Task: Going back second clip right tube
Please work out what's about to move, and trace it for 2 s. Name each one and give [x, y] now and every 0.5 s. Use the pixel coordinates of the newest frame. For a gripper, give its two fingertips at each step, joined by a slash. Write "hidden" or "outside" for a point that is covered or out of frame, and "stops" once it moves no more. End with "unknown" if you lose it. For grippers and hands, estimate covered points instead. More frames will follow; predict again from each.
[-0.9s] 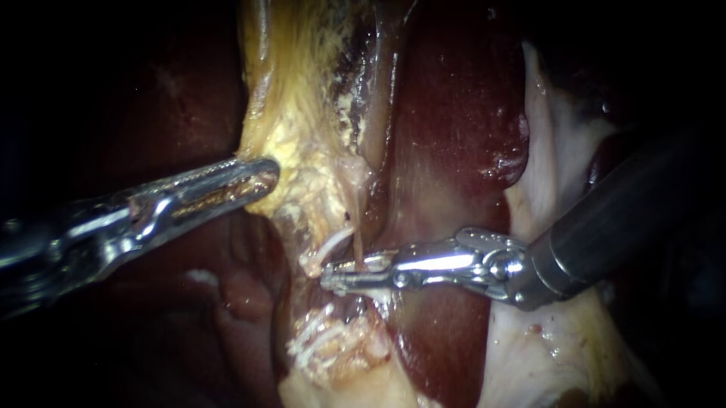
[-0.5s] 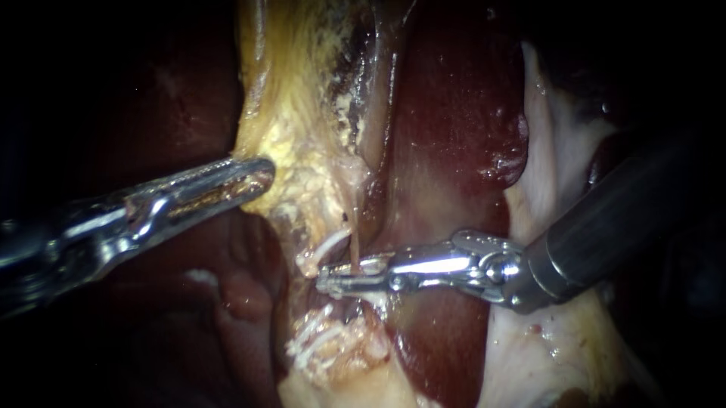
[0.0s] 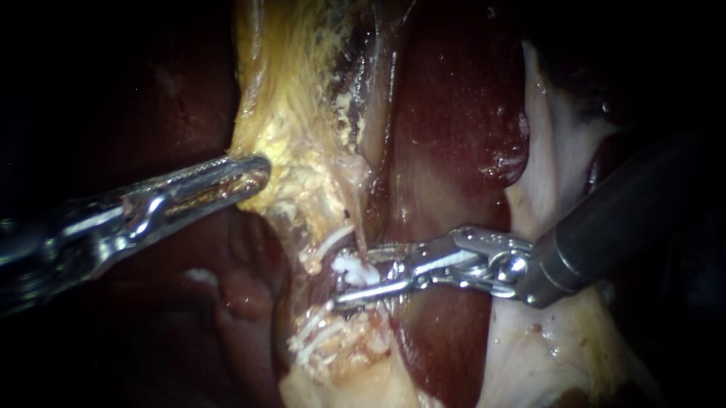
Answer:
white surgical clip: [356, 271] [357, 282] [360, 282] [363, 282] [366, 282]
left gripper: [268, 162]/[265, 181] [267, 162]/[264, 181] [275, 164]/[272, 183] [283, 166]/[280, 184] [292, 168]/[288, 186]
right gripper: [345, 253]/[331, 305] [345, 273]/[323, 325] [374, 246]/[362, 305] [402, 219]/[400, 284] [431, 192]/[439, 264]

